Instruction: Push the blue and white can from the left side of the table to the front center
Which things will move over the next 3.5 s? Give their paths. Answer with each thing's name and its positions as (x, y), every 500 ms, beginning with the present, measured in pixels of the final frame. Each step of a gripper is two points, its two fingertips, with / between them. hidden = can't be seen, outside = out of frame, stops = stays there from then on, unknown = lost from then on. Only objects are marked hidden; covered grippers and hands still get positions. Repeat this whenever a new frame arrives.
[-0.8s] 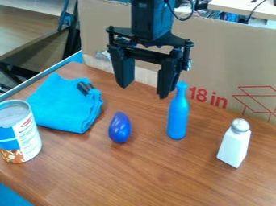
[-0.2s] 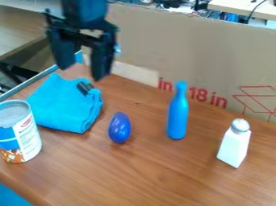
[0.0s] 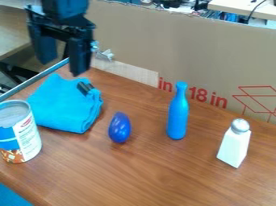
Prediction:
blue and white can: (18, 132) (18, 132) (18, 132) (18, 132) (19, 132) (62, 150) (121, 189) (153, 204)
black robot gripper: (45, 64)/(76, 76) (20, 60)/(45, 71) outside outside outside (34, 118)/(49, 135) (82, 143)/(98, 164) (107, 166)/(125, 189)

